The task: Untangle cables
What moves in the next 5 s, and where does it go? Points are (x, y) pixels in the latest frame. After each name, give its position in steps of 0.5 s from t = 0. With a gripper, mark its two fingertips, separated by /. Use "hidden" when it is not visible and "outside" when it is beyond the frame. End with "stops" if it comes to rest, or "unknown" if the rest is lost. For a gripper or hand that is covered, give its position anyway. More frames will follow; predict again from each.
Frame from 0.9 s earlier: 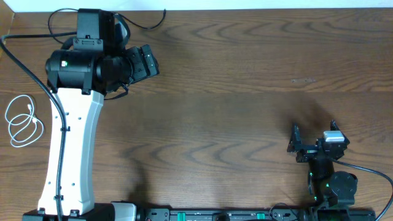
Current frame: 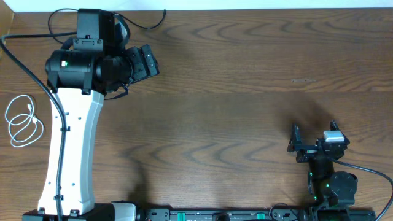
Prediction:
robot's left gripper: (128, 73)/(157, 63) (127, 76)/(157, 65) (114, 92)/(147, 86) (110, 130)/(145, 129) (105, 156)/(141, 157) (109, 148)/(144, 149) (115, 132)/(149, 134) (115, 120)/(149, 123) (108, 119)/(142, 118) (105, 119)/(138, 116) (115, 125)/(146, 123)

